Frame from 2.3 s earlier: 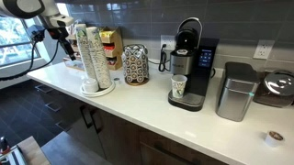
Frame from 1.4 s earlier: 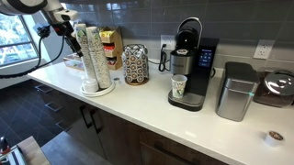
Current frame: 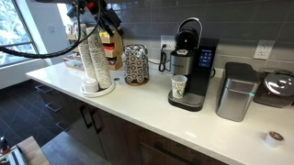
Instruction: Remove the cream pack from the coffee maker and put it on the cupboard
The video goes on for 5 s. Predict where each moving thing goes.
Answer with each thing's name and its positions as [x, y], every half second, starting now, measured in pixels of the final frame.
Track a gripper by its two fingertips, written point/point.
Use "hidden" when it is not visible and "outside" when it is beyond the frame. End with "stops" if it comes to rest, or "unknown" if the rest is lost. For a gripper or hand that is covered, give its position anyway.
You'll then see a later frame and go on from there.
gripper: [121, 35]/[112, 36] [152, 39]/[139, 40] [159, 39]/[145, 40] [166, 38]/[152, 39] [178, 45]/[163, 46] [184, 46]/[168, 45] [189, 49]/[173, 48] [191, 52]/[175, 50] [190, 53]/[177, 51] [190, 53]/[178, 51] [190, 53]/[179, 51]

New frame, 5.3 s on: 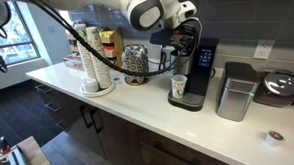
small white cream pod: [182, 53] [183, 53] [183, 47] [184, 39] [171, 40] [155, 47] [148, 51] hidden hidden hidden hidden
gripper: [189, 53]/[180, 52] [189, 52]/[180, 51] [190, 49]/[181, 48] [192, 35]/[182, 35] [178, 36]/[169, 36] [158, 51]/[149, 51] [155, 54]/[145, 53] [149, 68]/[141, 67] [142, 88]/[134, 86] [144, 93]/[136, 91] [146, 94]/[136, 92]

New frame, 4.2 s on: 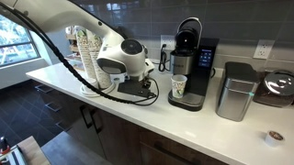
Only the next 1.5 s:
gripper: [143, 91]/[135, 89] [146, 93]/[138, 92] [148, 93]/[135, 91] [152, 82]/[137, 81]

